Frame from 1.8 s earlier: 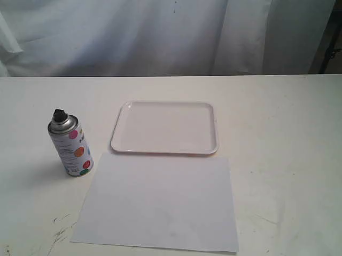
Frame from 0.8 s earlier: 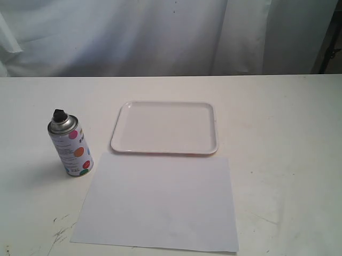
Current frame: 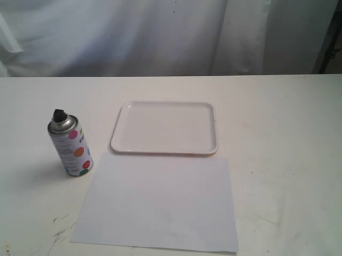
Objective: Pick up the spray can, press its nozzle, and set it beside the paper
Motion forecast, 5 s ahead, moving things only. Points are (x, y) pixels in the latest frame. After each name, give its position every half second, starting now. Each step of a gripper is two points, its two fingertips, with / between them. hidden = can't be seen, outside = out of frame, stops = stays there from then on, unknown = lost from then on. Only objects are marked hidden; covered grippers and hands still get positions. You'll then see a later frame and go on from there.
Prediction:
white spray can with colored dots: (71, 145) (71, 145) (71, 145) (71, 145) (71, 145) (71, 145) (71, 145) (71, 145) (70, 136) (69, 125) (69, 115)
robot's left gripper: outside outside (10, 151)/(10, 151) (11, 140)/(11, 140) (5, 144)/(38, 145) (9, 143)/(53, 153) (32, 138)/(71, 154) (55, 138)/(89, 151) (70, 138)/(100, 149) (76, 134)/(97, 142) (73, 113)/(94, 122)

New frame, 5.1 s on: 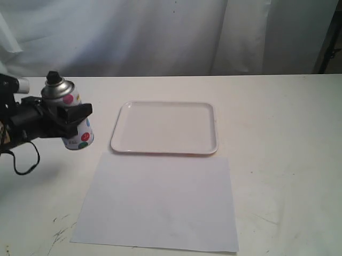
white spray can with colored dots: (68, 113) (79, 102) (94, 93) (104, 98) (92, 124) (107, 140) (110, 144) (112, 147) (115, 149) (119, 150) (118, 152)
robot's left gripper: (71, 104)/(92, 111) (64, 81)/(87, 87) (100, 82)/(122, 102) (100, 73)/(120, 102) (81, 104)/(100, 129) (100, 115)/(117, 142) (106, 124)/(122, 152) (108, 125)/(124, 154) (111, 126)/(126, 154) (114, 128)/(130, 156) (119, 128)/(132, 157)
robot's right gripper: outside outside outside outside outside outside outside outside outside (308, 110)/(308, 110) (294, 112)/(294, 112)

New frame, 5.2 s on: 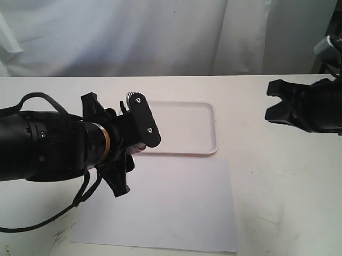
white spray can with colored dots: (116, 152) (109, 161) (110, 168) (114, 175) (118, 177) (118, 177) (118, 177) (118, 177) (118, 177) (123, 168) (130, 158)
robot's left gripper: (116, 128)/(128, 158) (106, 137)/(114, 167) (113, 144)/(122, 175) (114, 155)/(120, 185) (122, 155)/(128, 185) (122, 155)/(128, 185) (122, 155)/(128, 185) (123, 155)/(129, 185) (123, 155)/(129, 185) (114, 139)/(128, 166) (123, 137)/(142, 161)
robot's right gripper: (268, 115)/(268, 115) (225, 116)/(225, 116) (206, 123)/(206, 123) (200, 135)/(200, 135) (179, 150)/(179, 150) (167, 158)/(167, 158) (160, 162)/(160, 162) (160, 162)/(160, 162) (160, 162)/(160, 162) (207, 112)/(207, 112) (288, 27)/(288, 27)

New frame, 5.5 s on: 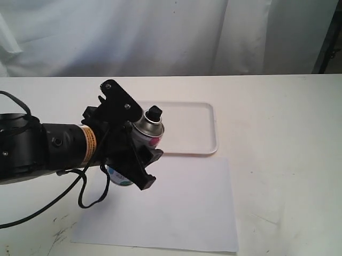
white spray can with colored dots: (136, 148) (142, 105) (140, 69) (158, 75) (160, 86) (152, 86) (154, 95) (155, 100) (156, 103) stops
robot's left gripper: (140, 133)/(160, 156) (152, 86)/(175, 106) (143, 60)/(165, 74) (166, 67)/(185, 78) (160, 79)/(177, 89) (156, 72)/(173, 82) (157, 93)/(173, 102) (157, 93)/(174, 102) (158, 95)/(174, 101) (158, 95)/(174, 103) (155, 91)/(180, 100)

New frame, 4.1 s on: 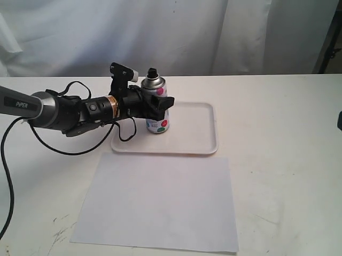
robot's left gripper: (158, 95)/(174, 102) (158, 95)/(174, 103) (155, 84)/(180, 95) (145, 31)/(156, 35) (143, 29)/(144, 29) (106, 49)/(106, 49) (16, 85)/(16, 85) outside stops

